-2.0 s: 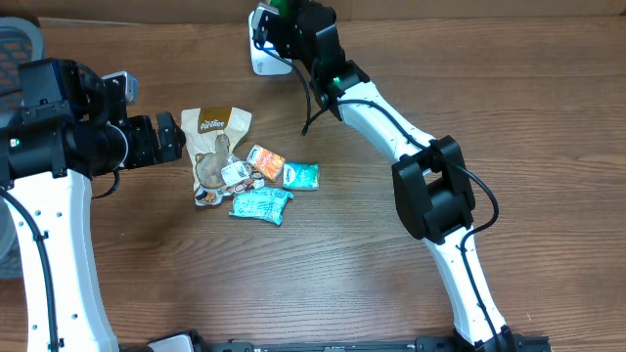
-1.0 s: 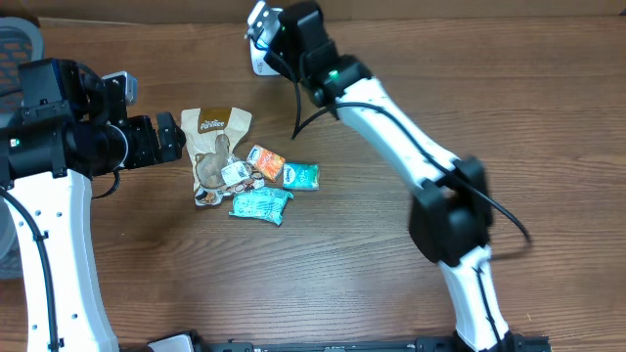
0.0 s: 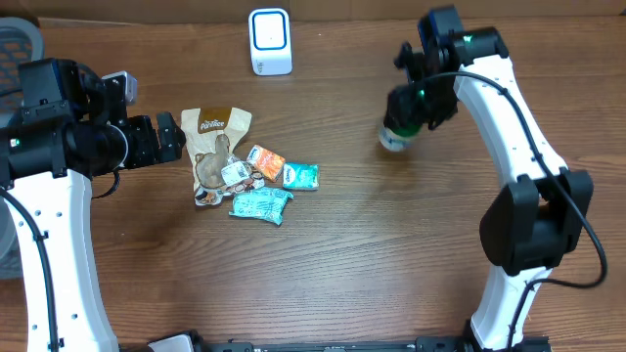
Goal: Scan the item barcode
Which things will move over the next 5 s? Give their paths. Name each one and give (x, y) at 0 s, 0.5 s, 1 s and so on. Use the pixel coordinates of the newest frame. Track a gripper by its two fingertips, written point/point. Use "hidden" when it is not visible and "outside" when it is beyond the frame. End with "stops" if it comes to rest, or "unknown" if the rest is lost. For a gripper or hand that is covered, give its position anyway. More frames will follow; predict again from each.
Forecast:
green-lidded jar: (398, 131) (406, 143) stops
small teal tissue pack: (300, 176) (300, 176) (300, 176) (300, 176) (300, 176) (300, 176) hidden hidden hidden hidden (318, 170)
robot's right gripper: (391, 127)/(415, 123) (398, 137)/(422, 133) (394, 144)/(435, 137) (392, 100)/(438, 97) (344, 130)/(357, 130) (290, 160)/(290, 160) (285, 179)/(286, 179) (301, 182)/(307, 181) (324, 174)/(327, 172) (346, 136)/(347, 136) (327, 151)/(329, 150)

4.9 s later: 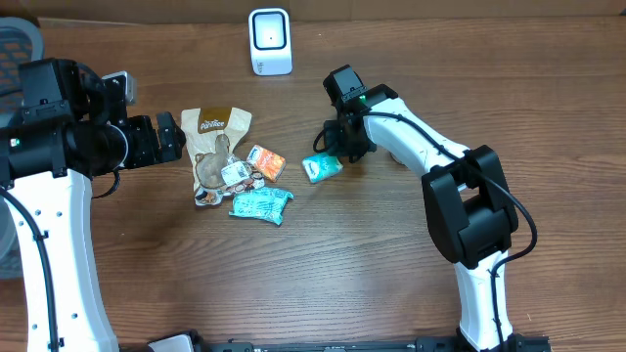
small teal tissue pack: (322, 167) (309, 176) (305, 179) (308, 178) (316, 176) (324, 174) (330, 172) (329, 172) (324, 170) (315, 144) (328, 116)
robot's right gripper: (339, 149)/(340, 149) (308, 158)/(310, 157) (288, 160)/(290, 160) (283, 187)/(286, 187) (306, 181)/(306, 181) (323, 160)/(335, 158) (335, 178)/(348, 176) (337, 176)/(347, 176) (334, 181)/(334, 181) (325, 161)/(326, 162) (340, 125)/(340, 125)

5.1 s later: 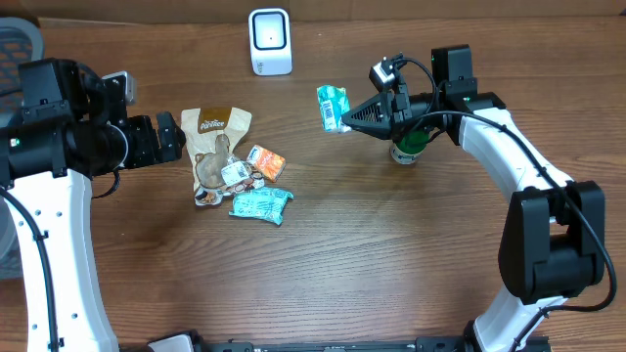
small teal tissue pack: (334, 109) (329, 118) (312, 48) (290, 12) (271, 23) (271, 23) hidden (291, 33) hidden hidden hidden
robot's right gripper: (344, 123)/(344, 123) (339, 132)/(339, 132) (331, 30)/(332, 30) (291, 13)/(291, 13) (281, 28)/(281, 28) (279, 29)/(279, 29) (282, 38)/(282, 38) (300, 37)/(301, 37) (354, 124)/(355, 124) (397, 146)/(397, 146) (422, 144)/(422, 144)

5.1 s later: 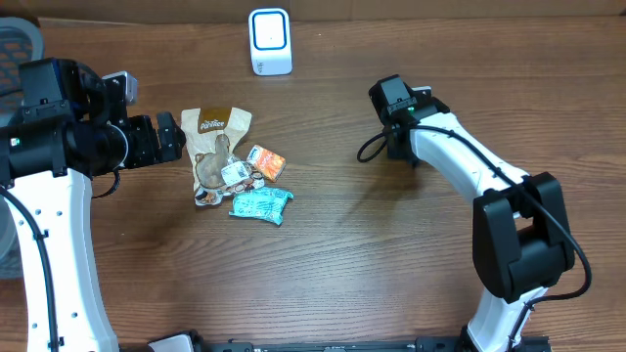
light blue wipes packet: (261, 204) (261, 204) (261, 204) (261, 204) (261, 204) (262, 205) (288, 204) (314, 186) (323, 174) (322, 173) (329, 164)
robot's right gripper: (421, 144)/(422, 144) (402, 148)/(416, 148) (374, 113)/(402, 116) (326, 159)/(349, 165) (280, 195)/(301, 201) (276, 208)/(284, 210) (304, 209)/(304, 209) (338, 184)/(338, 184) (340, 172)/(340, 172) (340, 175)/(341, 175) (349, 160)/(349, 160)

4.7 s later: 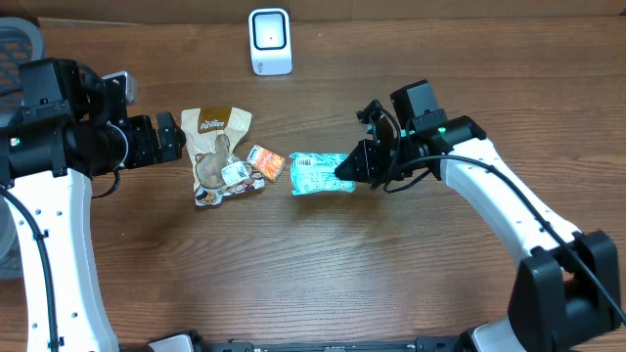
light blue wipes packet: (322, 173) (335, 158) (315, 89) (295, 20) (289, 9) (287, 12) (287, 16) (334, 28) (388, 74) (400, 117) (394, 146)
robot's right gripper: (340, 174)/(340, 174) (355, 159)/(355, 159) (368, 127)/(368, 127) (319, 7)/(319, 7) outside (291, 9)/(291, 9) (287, 11)/(287, 11) (345, 22)/(345, 22) (428, 99)/(428, 99) (413, 137)/(413, 137) (405, 142)/(432, 163)

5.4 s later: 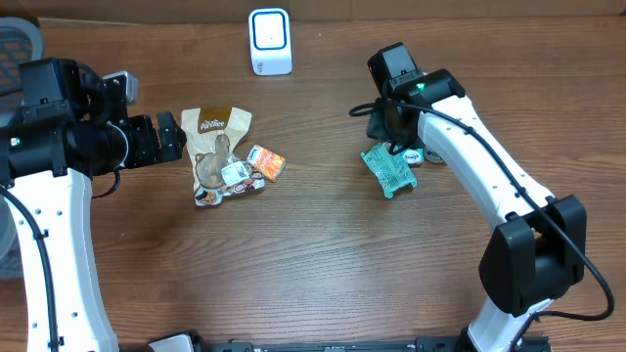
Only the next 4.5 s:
green-lidded jar: (443, 141) (443, 141) (447, 140) hidden hidden (459, 135) stops
small teal tissue pack: (410, 148) hidden hidden hidden (423, 122) stops
light blue wipes packet: (389, 169) (389, 169) (398, 165) (407, 158) (416, 151) stops
robot's right gripper: (378, 133)/(396, 137) (357, 174)/(365, 173) (373, 178)/(379, 176) (399, 167)/(405, 167) (358, 136)/(375, 136) (291, 133)/(310, 134) (275, 156)/(287, 155) (270, 171)/(280, 168) (267, 179)/(278, 177) (278, 184)/(278, 184)

